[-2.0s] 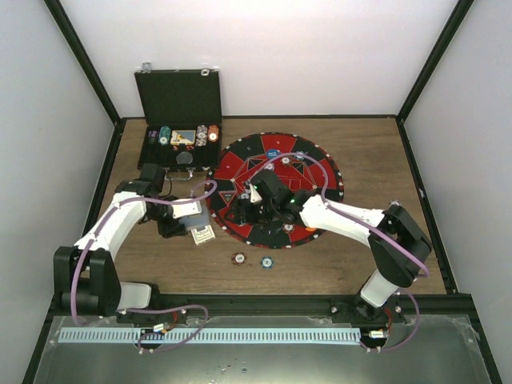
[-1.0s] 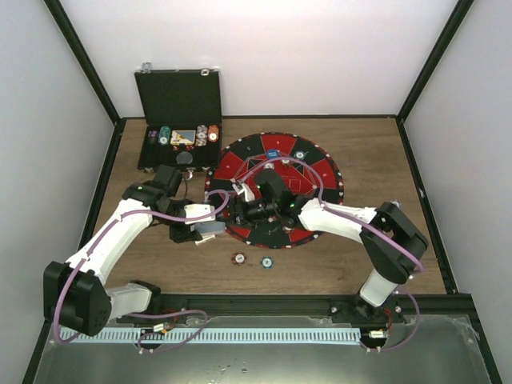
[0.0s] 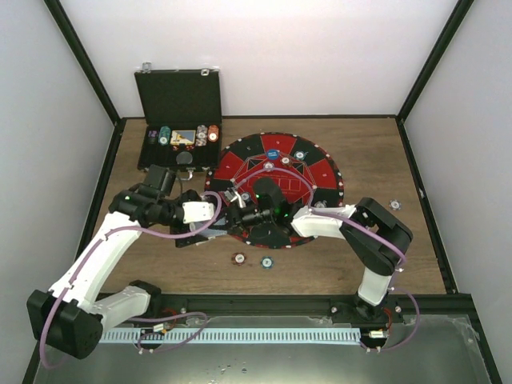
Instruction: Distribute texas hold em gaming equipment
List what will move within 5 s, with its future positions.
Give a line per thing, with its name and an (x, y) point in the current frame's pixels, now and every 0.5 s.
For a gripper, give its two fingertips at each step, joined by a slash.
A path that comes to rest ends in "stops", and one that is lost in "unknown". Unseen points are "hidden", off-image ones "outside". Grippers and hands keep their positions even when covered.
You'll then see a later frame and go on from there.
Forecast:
robot's left gripper: (205, 207)/(207, 239) (208, 215)/(207, 244) (207, 219)/(207, 242) (207, 216)/(207, 246) (207, 219)/(207, 246) stops

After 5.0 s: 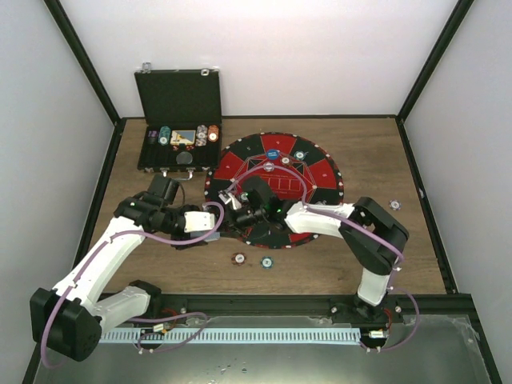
blue-backed playing card: (206, 233) (212, 231) (211, 231) (212, 231) (223, 212) (232, 187) (223, 182) stops
robot's right gripper: (204, 228)/(213, 233) (214, 224)/(221, 228) (219, 223)/(223, 225) (218, 226)/(219, 226) (242, 214)/(242, 214) (239, 186)/(239, 186) (227, 180)/(227, 180) (230, 175)/(240, 179) (223, 206)/(237, 211) (215, 228)/(227, 233) (206, 237)/(217, 242)

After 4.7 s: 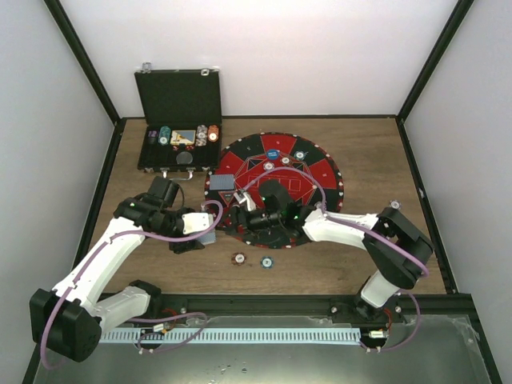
blue-backed playing card: (202, 236) (204, 236) (206, 236) (210, 236) (211, 235) (220, 220) (237, 191) (255, 160) (260, 151) stops
robot's right gripper: (213, 227)/(224, 233) (201, 236)/(212, 242) (198, 234)/(207, 239) (208, 231)/(214, 235) (215, 229)/(217, 230) (221, 225)/(221, 225) (259, 166)/(259, 166) (264, 152)/(264, 152) (268, 141)/(277, 147) (252, 173)/(264, 181) (218, 232)/(228, 238)

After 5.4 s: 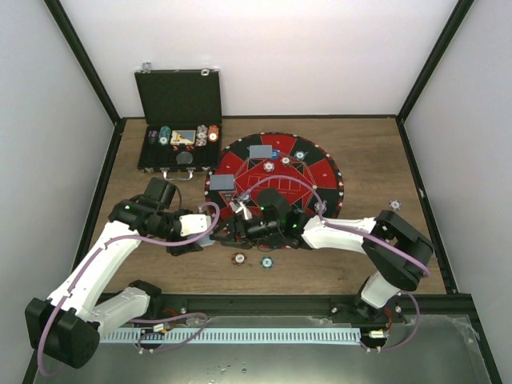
blue-backed playing card: (201, 238) (201, 238) (202, 238) (206, 237) (210, 236) (210, 234) (244, 214) (277, 214) (288, 218) stops
robot's right gripper: (210, 238)/(220, 243) (201, 236)/(210, 241) (196, 236)/(203, 241) (204, 235)/(209, 239) (211, 232)/(215, 236) (218, 234)/(218, 234) (253, 216)/(253, 216) (288, 215)/(288, 215) (293, 219)/(293, 219) (297, 225)/(301, 228) (297, 216)/(309, 224)

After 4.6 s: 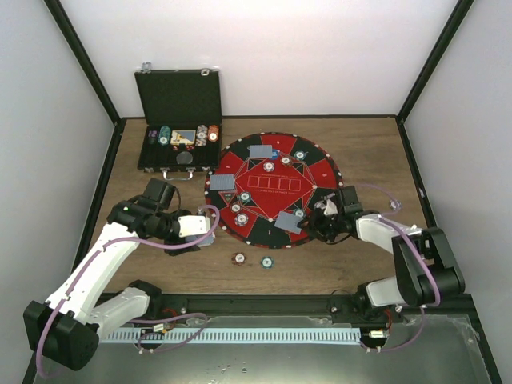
blue-backed playing card: (199, 237) (199, 237) (199, 237) (199, 237) (199, 237) (208, 236) (213, 232) (221, 225) (222, 195) (222, 181) (223, 181)
robot's right gripper: (298, 225)/(305, 230) (282, 217)/(296, 226) (220, 229)/(232, 235) (205, 238)/(215, 244) (198, 237)/(206, 243) (208, 234)/(214, 239) (214, 234)/(215, 235) (226, 226)/(226, 226) (237, 196)/(237, 196) (224, 177)/(225, 177) (229, 171)/(241, 178)

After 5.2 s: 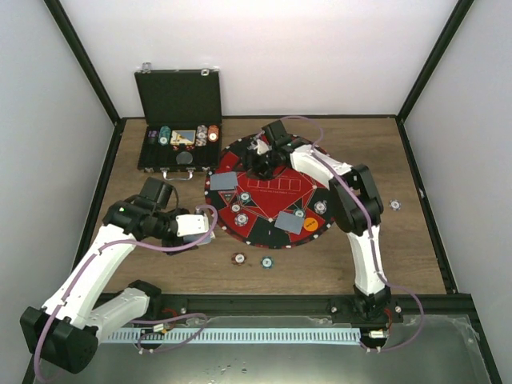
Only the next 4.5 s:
blue-backed playing card: (197, 237) (196, 237) (196, 238) (196, 238) (196, 238) (204, 236) (206, 235) (230, 208) (259, 156) (261, 152)
robot's right gripper: (232, 171)/(245, 177) (225, 213)/(237, 218) (206, 228)/(217, 232) (194, 233)/(204, 237) (193, 234)/(201, 238) (205, 231)/(210, 234) (213, 230)/(213, 230) (240, 207)/(240, 207) (269, 148)/(269, 148) (270, 150)/(270, 150)

